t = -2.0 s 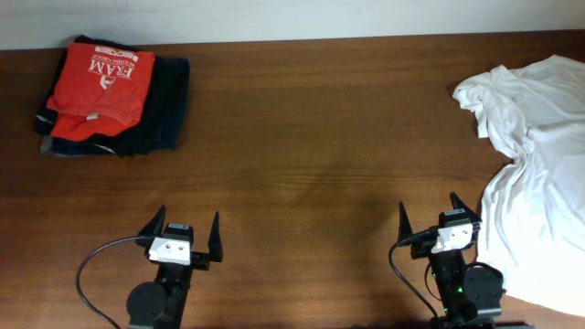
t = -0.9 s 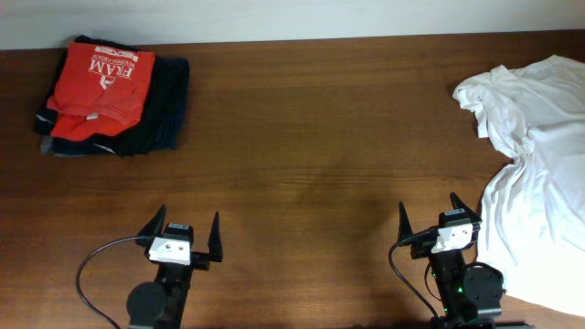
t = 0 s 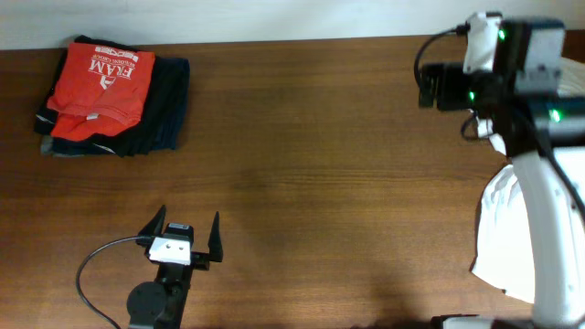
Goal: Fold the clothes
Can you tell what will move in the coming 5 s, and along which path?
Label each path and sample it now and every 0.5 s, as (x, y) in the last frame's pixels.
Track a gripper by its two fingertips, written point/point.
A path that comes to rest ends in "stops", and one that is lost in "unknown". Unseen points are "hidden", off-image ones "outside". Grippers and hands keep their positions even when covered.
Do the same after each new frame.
white t-shirt: (541, 177) (541, 177) (541, 177) (526, 177) (478, 174) (478, 174) (478, 174) (478, 174) (478, 174) (466, 173) (466, 173)
robot's left gripper: (165, 207)/(215, 213) (165, 207)/(215, 213) (165, 207)/(215, 213) (165, 207)/(215, 213) (165, 207)/(215, 213) (183, 200)/(232, 217) (236, 100)/(272, 115) (295, 173)/(295, 173) (300, 155)/(300, 155) (265, 144)/(265, 144) (277, 143)/(295, 149)
robot's right gripper: (419, 77)/(473, 74) (462, 114)/(477, 116) (472, 124)/(489, 127) (410, 132)/(410, 132) (279, 136)/(298, 130) (476, 126)/(482, 131) (517, 131)/(545, 161) stops

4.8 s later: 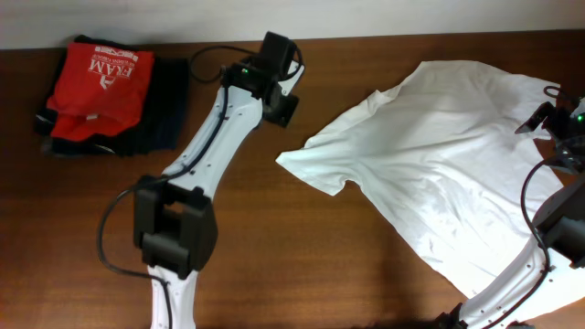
white t-shirt: (466, 173) (466, 173) (431, 173) (402, 173) (402, 173) (402, 173) (396, 171) (391, 170) (391, 170) (391, 170) (386, 172)
robot's left gripper: (278, 110)/(278, 110) (278, 149)/(299, 160) (259, 148)/(259, 148) (215, 164)/(233, 168) (311, 105)/(331, 117) (309, 105)/(322, 113) (304, 106)/(304, 106) (237, 89)/(256, 95) (268, 123)/(285, 129) (248, 122)/(258, 126) (263, 122)/(271, 125)

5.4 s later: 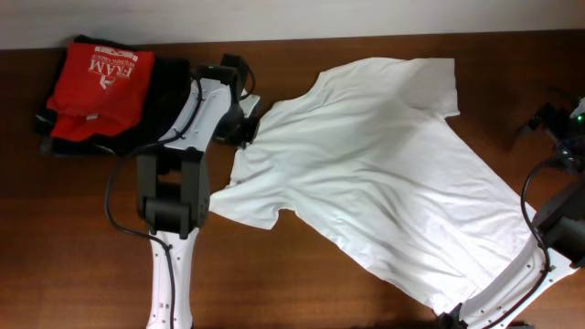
white t-shirt: (376, 175) (354, 183) (354, 183) (354, 183) (345, 179) (335, 173) (325, 168) (323, 167) (323, 167) (348, 164) (366, 162)
robot's left gripper: (245, 149)/(245, 149) (220, 175)/(220, 175) (257, 36)/(273, 40) (274, 79)/(290, 85) (292, 89)/(298, 92) (231, 85)/(246, 86) (123, 36)/(191, 32) (72, 62)/(155, 63) stops
robot's right gripper: (517, 131)/(545, 161) (517, 131)/(545, 161) (517, 131)/(545, 161) (517, 131)/(545, 161) (517, 131)/(545, 161) (517, 131)/(545, 161) (516, 124)/(541, 156) (495, 154)/(507, 161) (487, 159)/(501, 167) (505, 141)/(506, 141) (533, 70)/(576, 85)

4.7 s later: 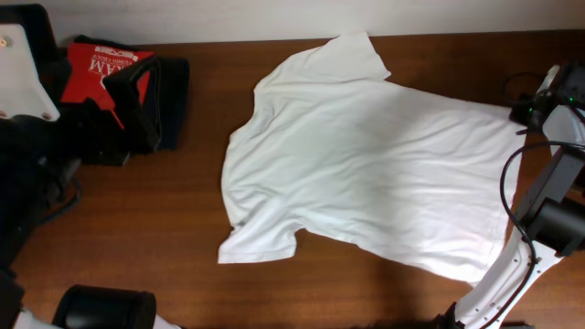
white t-shirt: (365, 162) (367, 162) (367, 162) (367, 162) (367, 162) (367, 162) (367, 162) (366, 164) (360, 172) (355, 178) (360, 159)
robot's left gripper: (72, 62)/(155, 63) (72, 62)/(155, 63) (73, 73)/(154, 71) (179, 176)/(225, 162) (186, 188)/(230, 175) (185, 192)/(230, 179) (214, 261)/(238, 255) (227, 259)/(241, 257) (234, 249)/(234, 249) (216, 248)/(216, 248) (244, 142)/(244, 142)
robot's right gripper: (528, 112)/(529, 112) (523, 73)/(562, 94) (496, 125)/(527, 148) (473, 221)/(499, 250) (483, 271)/(495, 295) (485, 284)/(486, 286) (486, 285)/(486, 285) (486, 285)/(486, 285) (500, 268)/(500, 268) (507, 260)/(508, 260) (504, 214)/(504, 214)

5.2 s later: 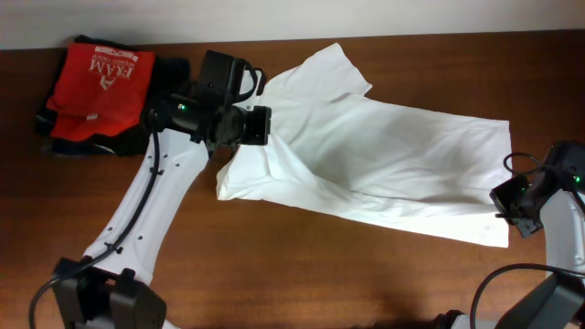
white t-shirt: (362, 152) (362, 151) (362, 151) (362, 151) (345, 166) stops
robot's left gripper: (262, 127)/(262, 127) (278, 134)/(278, 134) (243, 107)/(252, 107) (250, 170)/(250, 170) (232, 204)/(232, 204) (214, 154)/(214, 154) (208, 154)/(208, 154) (205, 153)/(205, 153) (200, 151)/(200, 151) stops
robot's right gripper: (502, 208)/(503, 208) (500, 205)/(500, 205) (487, 201)/(491, 207) (479, 242)/(480, 243) (486, 227)/(486, 228) (480, 241)/(480, 241) (456, 216)/(456, 217) (431, 163)/(432, 165) (475, 209)/(476, 209) (468, 183)/(469, 183) (490, 176)/(496, 184)

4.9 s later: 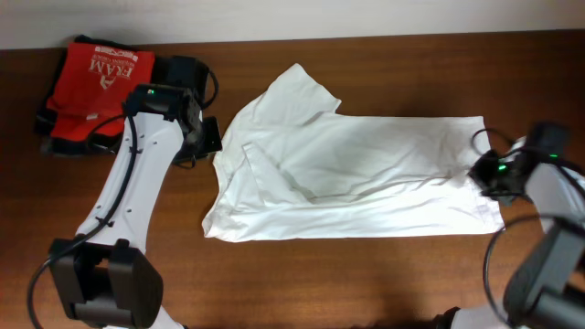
robot's left gripper: (200, 153)/(200, 153) (200, 153)/(200, 153) (185, 143)/(185, 143) (174, 144)/(174, 144) (213, 108)/(213, 108) (275, 101)/(275, 101) (242, 105)/(243, 105) (263, 74)/(278, 78) (264, 76)/(273, 79) stops
robot's right gripper: (467, 174)/(474, 182) (480, 241)/(481, 242) (376, 192)/(376, 192) (327, 198)/(328, 198) (355, 160)/(358, 160) (456, 120)/(472, 125) (459, 120)/(478, 126) (460, 121)/(479, 127) (476, 122)/(504, 131) (455, 116)/(476, 115) (452, 117)/(474, 115)

